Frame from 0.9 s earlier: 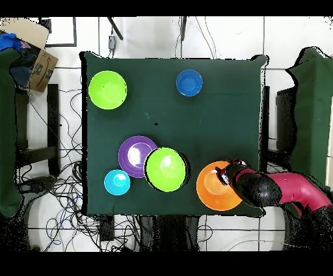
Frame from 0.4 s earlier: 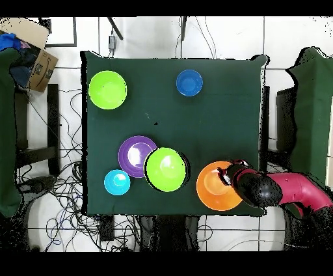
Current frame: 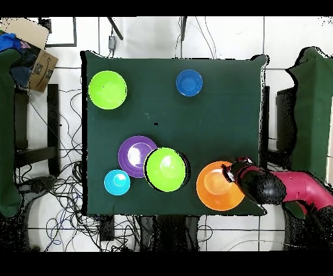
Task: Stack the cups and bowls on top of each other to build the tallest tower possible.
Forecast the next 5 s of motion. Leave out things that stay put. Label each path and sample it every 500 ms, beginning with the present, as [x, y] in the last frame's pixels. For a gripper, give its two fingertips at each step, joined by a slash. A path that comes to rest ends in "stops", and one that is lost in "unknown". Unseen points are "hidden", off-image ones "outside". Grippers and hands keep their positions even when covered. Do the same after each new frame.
large orange bowl: [221, 186] [221, 186] [219, 185] [219, 185] [219, 185] [221, 185] [220, 185] [222, 186] [227, 186] [232, 188] [234, 187]
gripper: [223, 164]/[232, 159] [228, 162]/[236, 156] [228, 166]/[236, 161] [228, 171]/[236, 166] [230, 172]/[237, 168] [233, 171]/[235, 170] [233, 172]/[235, 171] [237, 175]/[238, 174] [245, 176]/[245, 176] [250, 178]/[250, 178] [253, 176]/[253, 176]

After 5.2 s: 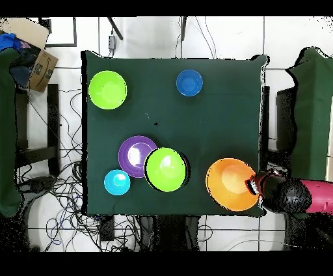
large orange bowl: [233, 185] [232, 186] [233, 185] [233, 184] [232, 184] [233, 184] [232, 182] [226, 185] [221, 193] [214, 200] [209, 200]
gripper: [253, 176]/[253, 176] [253, 176]/[253, 176] [255, 175]/[255, 175] [257, 174]/[257, 174] [256, 175]/[256, 175] [257, 174]/[257, 174] [259, 173]/[259, 173] [256, 175]/[256, 175] [250, 184]/[250, 184] [243, 192]/[243, 192] [232, 191]/[232, 191]

